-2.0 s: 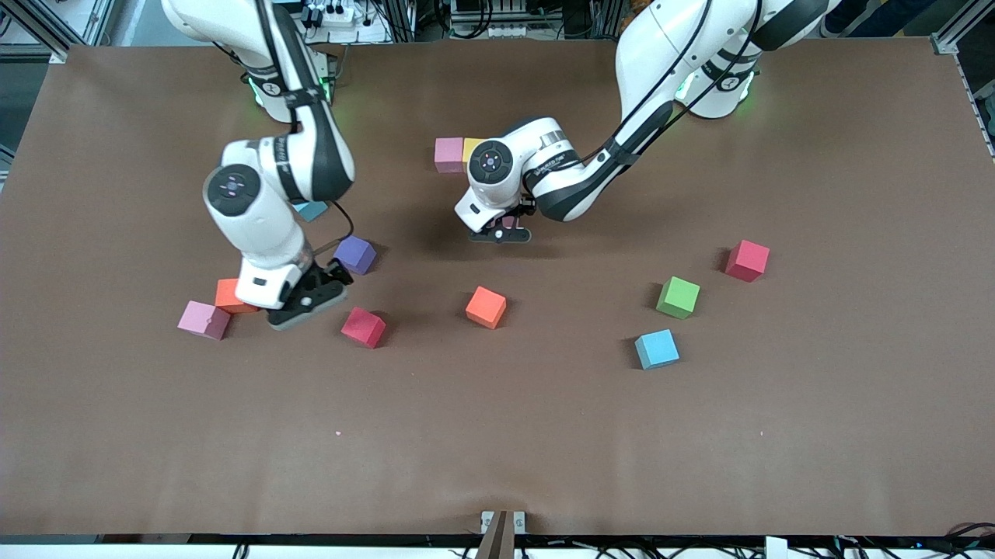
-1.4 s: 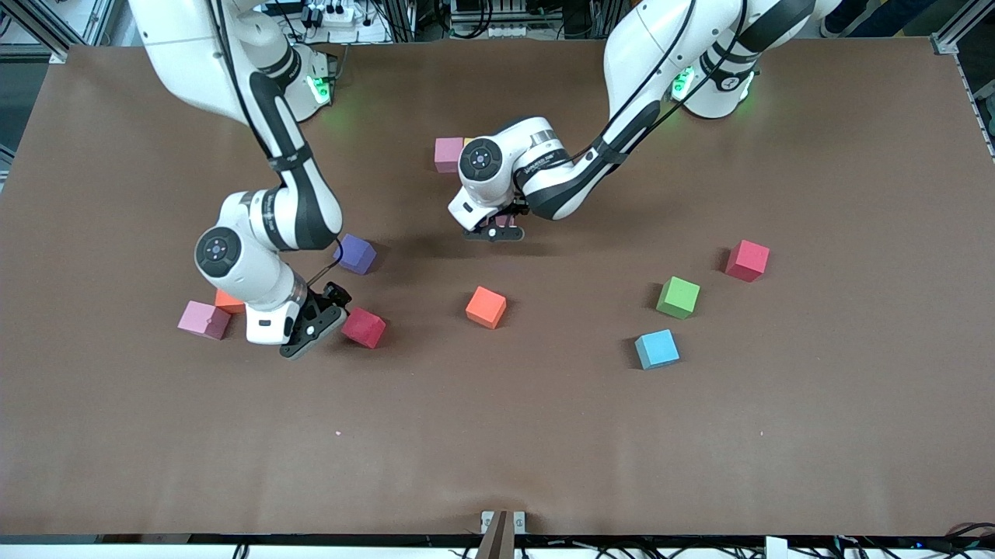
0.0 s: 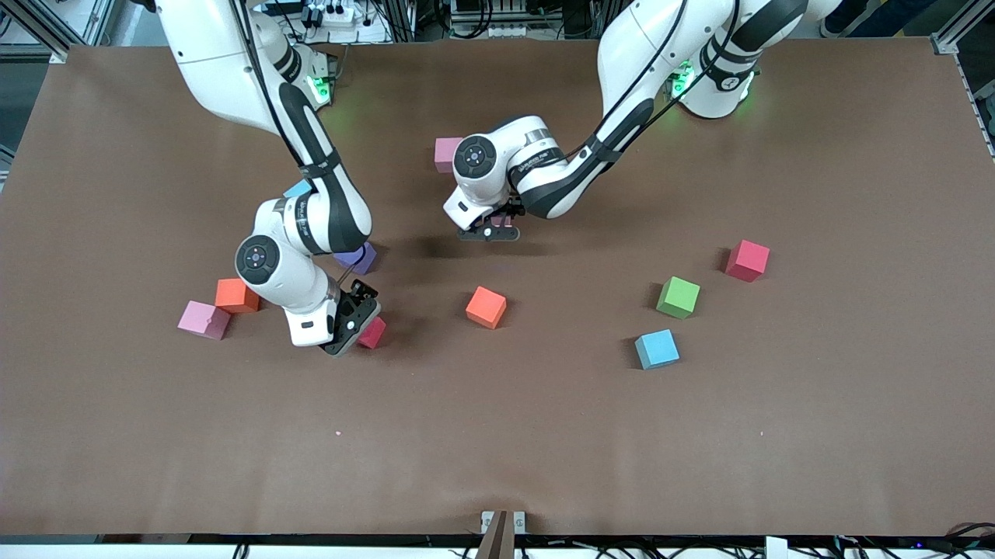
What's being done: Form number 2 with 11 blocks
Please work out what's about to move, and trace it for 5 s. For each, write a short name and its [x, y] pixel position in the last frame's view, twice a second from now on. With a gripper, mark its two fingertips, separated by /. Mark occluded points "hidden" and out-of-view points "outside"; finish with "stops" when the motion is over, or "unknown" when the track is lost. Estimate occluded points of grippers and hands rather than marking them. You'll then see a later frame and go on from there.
red block: [364, 328] [364, 328] [367, 332] [392, 316] [430, 286] [461, 244] [457, 243] [454, 235] [456, 227] [457, 221] [461, 217]
light blue block: [656, 349] [656, 349] [656, 349] [656, 349] [656, 349] [656, 349] [656, 349] [659, 352] [662, 353] [664, 355] [676, 359]
robot's left gripper: [483, 215]/[510, 215] [472, 220]/[510, 219] [485, 239]/[527, 231] [598, 304]/[637, 283] [650, 332]/[687, 309] [647, 344]/[682, 321] [646, 351]/[681, 329] [646, 357]/[680, 335] [642, 360]/[676, 339] [649, 359]/[670, 347] [664, 367]/[683, 351]
robot's right gripper: [345, 342]/[372, 310] [346, 347]/[372, 315] [359, 344]/[375, 324] [374, 333]/[387, 312] [424, 293]/[433, 270] [462, 249]/[466, 226] [457, 249]/[460, 226] [452, 244]/[454, 221] [457, 235]/[459, 213] [457, 230]/[458, 208] [462, 225]/[463, 203]

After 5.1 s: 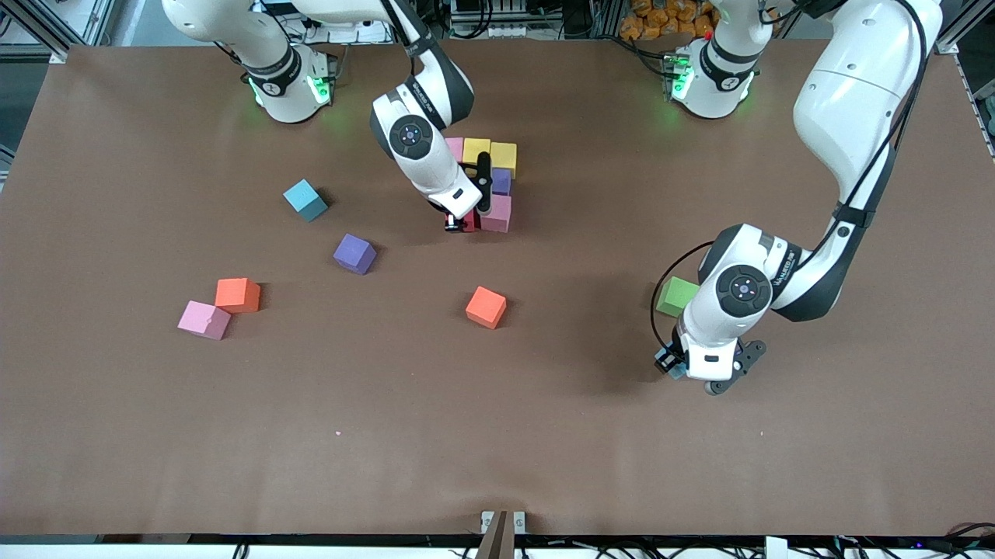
light blue block: [679, 360] [673, 356] [667, 352] [665, 351] [663, 351] [661, 349] [659, 348] hidden hidden [512, 228] [468, 191]
robot's left gripper: [666, 366]/[685, 348] [659, 361]/[675, 342] [656, 358]/[671, 337] [657, 357]/[670, 337] [655, 357]/[669, 336] [654, 357]/[668, 336] [650, 354]/[663, 333] [627, 339]/[639, 317] [573, 293]/[583, 269] [507, 239]/[514, 216] [458, 200]/[465, 177]
robot's right gripper: [463, 225]/[463, 203] [462, 226]/[463, 204] [467, 220]/[468, 199] [468, 222]/[469, 201] [468, 224]/[469, 200] [468, 225]/[470, 196] [466, 215]/[468, 184] [450, 218]/[452, 184] [389, 259]/[392, 225] [355, 264]/[361, 232] [336, 263]/[346, 227]

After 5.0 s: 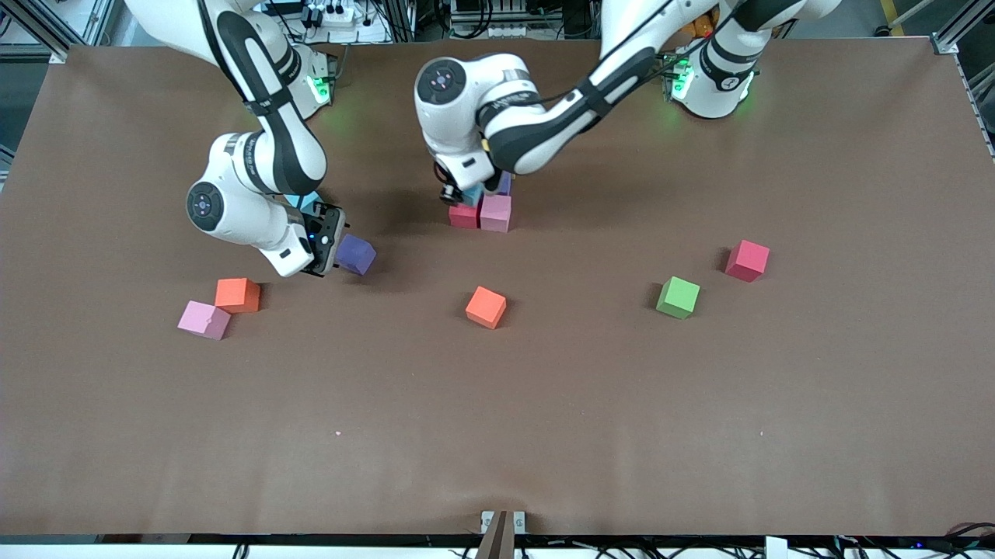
light blue block: [466, 189] [434, 186] [426, 194] [433, 204] [439, 205] stops
orange block: [236, 295] [236, 295] [236, 295] [236, 295] [237, 295] [238, 295] [240, 295] [241, 296] [242, 296] [245, 296] [259, 293]
robot's left gripper: [457, 200]/[464, 177] [425, 194]/[431, 172] [415, 200]/[420, 179] [429, 215]/[430, 194] [436, 215]/[436, 194] [439, 216]/[439, 194] [441, 219]/[442, 193] [438, 219]/[439, 184] [451, 235]/[453, 198] [486, 296]/[493, 258] [482, 319]/[500, 285]
robot's right gripper: [335, 263]/[345, 227] [323, 267]/[336, 230] [275, 275]/[290, 239] [233, 301]/[245, 261] [218, 301]/[227, 261] [218, 302]/[224, 262] [223, 306]/[227, 267] [229, 306]/[233, 268] [237, 309]/[239, 282] [242, 307]/[243, 285] [250, 301]/[253, 278]

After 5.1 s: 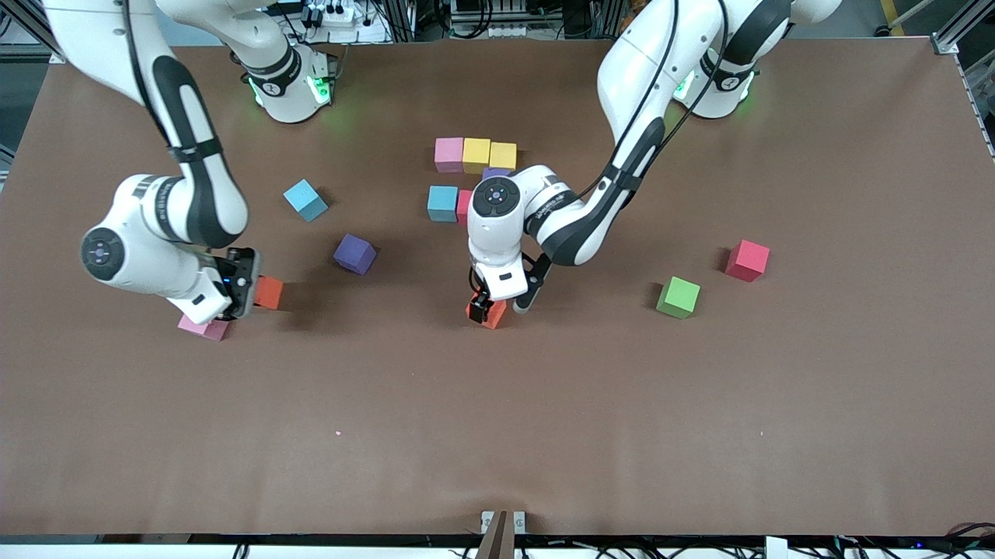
orange block: [263, 292] [302, 300] [331, 293] [364, 284] [391, 277] [412, 269] [426, 262] [437, 254] [441, 247] stops
orange block: [487, 307] [487, 307] [487, 308] [488, 310] [498, 312] [507, 301] [514, 296] stops
robot's left gripper: [483, 318]/[501, 285] [480, 319]/[498, 287] [480, 321]/[497, 289] [483, 323]/[496, 303] [490, 323]/[508, 306] [498, 311]/[519, 297] [507, 307]/[529, 294] stops
robot's right gripper: [256, 302]/[261, 279] [289, 307]/[302, 286] [317, 295]/[336, 279] [352, 287]/[372, 276] [375, 278]/[396, 270] [398, 269]/[420, 265] [420, 254]/[442, 254] [431, 247]/[452, 247] [429, 246]/[450, 247] [431, 239]/[452, 240] [433, 235]/[453, 236]

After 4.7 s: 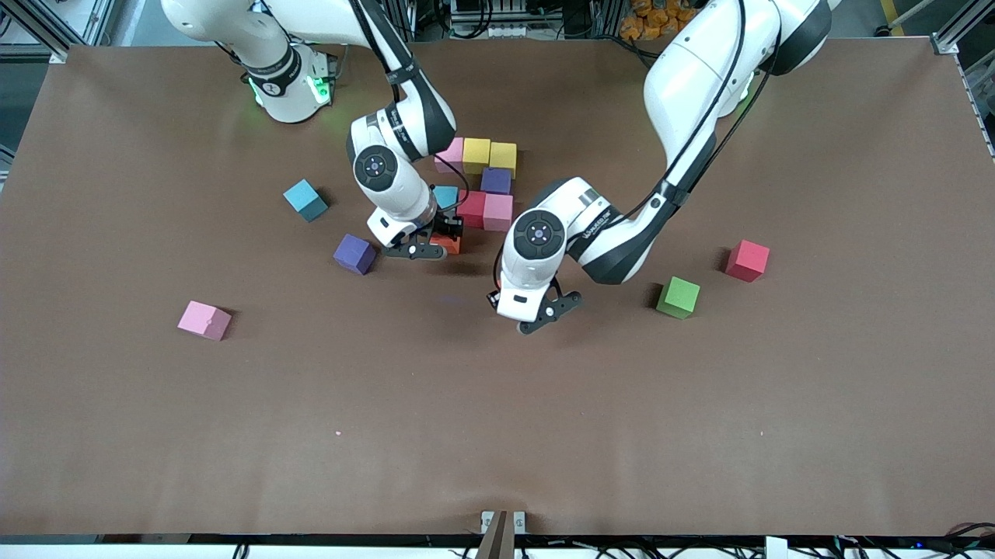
orange block: [513, 293] [513, 293] [513, 293] [512, 293] [512, 292] hidden hidden [466, 279] [461, 278] [450, 274] [442, 272]
robot's left gripper: [506, 303]/[529, 290] [506, 303]/[529, 290] [506, 303]/[528, 290] [505, 303]/[528, 289] [505, 302]/[527, 289] [504, 301]/[526, 288] [480, 280]/[503, 270] [457, 279]/[482, 274] [441, 281]/[466, 278] [428, 273]/[453, 271] [427, 275]/[453, 274]
robot's right gripper: [433, 236]/[454, 237] [429, 237]/[450, 238] [428, 234]/[448, 235] [428, 230]/[449, 231] [425, 230]/[450, 231] [411, 231]/[448, 233] [381, 255]/[422, 253] [299, 280]/[345, 270] [239, 281]/[291, 266] [211, 292]/[263, 279] [194, 300]/[243, 287]

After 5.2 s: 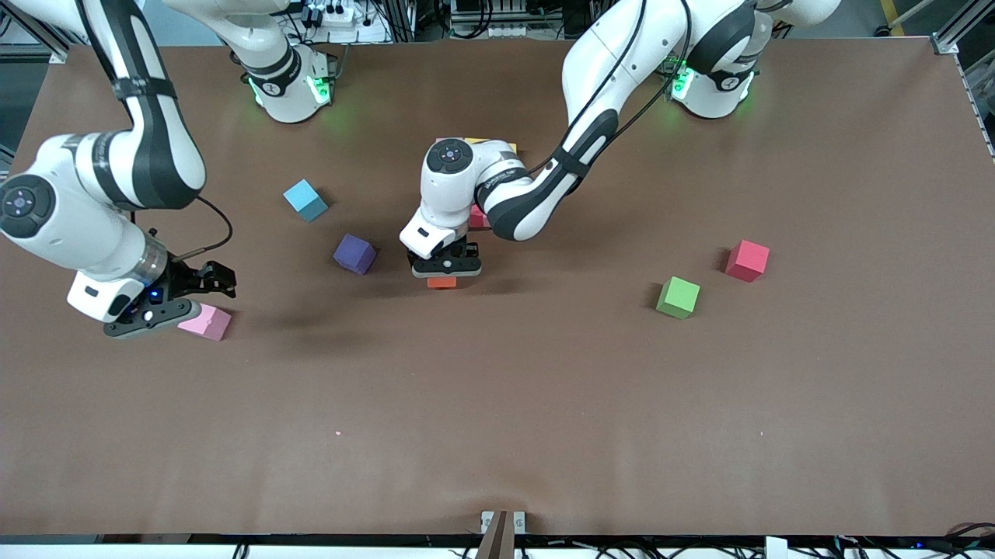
pink block: [204, 320] [204, 320] [204, 320] [207, 321] [208, 321] [208, 323] [213, 330] [270, 330] [333, 329] [406, 307] [457, 283]
robot's left gripper: [427, 275]/[453, 274] [425, 275]/[450, 274] [423, 272]/[448, 272] [421, 268]/[446, 269] [411, 266]/[451, 267] [401, 267]/[443, 267] [459, 290]/[501, 278] [552, 297]/[591, 277] [625, 284]/[665, 271] [663, 283]/[706, 285] [661, 279]/[702, 289]
robot's right gripper: [183, 310]/[231, 294] [173, 323]/[216, 299] [179, 337]/[212, 304] [193, 343]/[220, 309] [191, 343]/[213, 306] [200, 341]/[216, 309] [206, 343]/[217, 319] [261, 356]/[270, 329] [326, 342]/[340, 316] [404, 320]/[412, 294] [470, 287]/[473, 262]

